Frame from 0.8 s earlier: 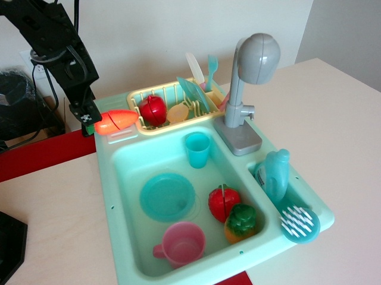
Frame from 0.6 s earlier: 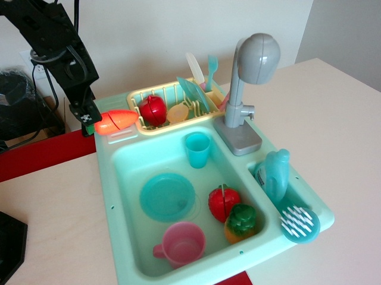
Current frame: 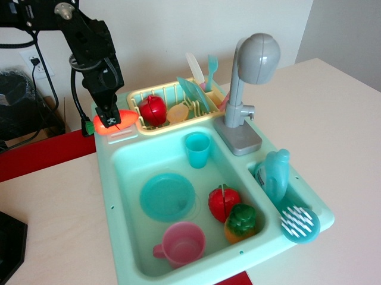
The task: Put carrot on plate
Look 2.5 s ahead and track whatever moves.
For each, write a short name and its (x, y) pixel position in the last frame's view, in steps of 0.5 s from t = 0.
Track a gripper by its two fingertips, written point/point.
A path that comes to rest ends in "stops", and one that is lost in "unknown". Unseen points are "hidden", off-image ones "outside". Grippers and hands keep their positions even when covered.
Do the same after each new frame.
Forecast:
orange toy carrot: (113, 122) (114, 122) (121, 121) (127, 121) (138, 133) (159, 162)
black robot gripper: (114, 126)/(107, 110) (119, 132)/(113, 116) (124, 134)/(118, 117) (129, 136)/(123, 119) (139, 150)/(134, 133) (159, 181)/(154, 163)

